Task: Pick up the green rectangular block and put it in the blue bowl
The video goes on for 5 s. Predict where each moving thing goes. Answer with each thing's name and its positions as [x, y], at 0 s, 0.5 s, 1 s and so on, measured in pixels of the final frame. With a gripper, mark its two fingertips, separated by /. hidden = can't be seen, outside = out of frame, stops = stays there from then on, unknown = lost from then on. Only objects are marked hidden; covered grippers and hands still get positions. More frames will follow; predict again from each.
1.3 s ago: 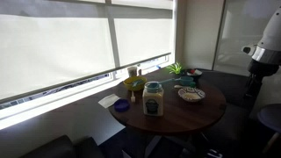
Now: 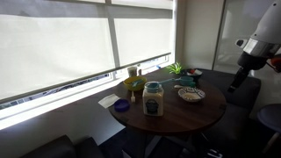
green rectangular block: [193, 85] [193, 85] [193, 85] [193, 85] [193, 85] [193, 85] [193, 85] [193, 85] [192, 82] [190, 65] [193, 64]
gripper: [234, 83]/[229, 91] [217, 72]/[207, 74] [216, 72]/[204, 72] [212, 76]/[199, 77] [210, 77]/[198, 79] [204, 78]/[193, 79] [200, 81]/[189, 83] [197, 85]/[190, 87] [194, 85]/[190, 86] [194, 62]/[190, 62] [197, 60]/[193, 59]

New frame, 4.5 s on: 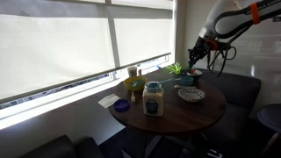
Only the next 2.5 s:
green rectangular block: [190, 65] [193, 64] [191, 68] [189, 72] stops
gripper: [194, 64]/[190, 64] [196, 59]/[192, 58] [196, 66]/[192, 66] [195, 70]/[190, 70] [197, 71]/[188, 71] unknown

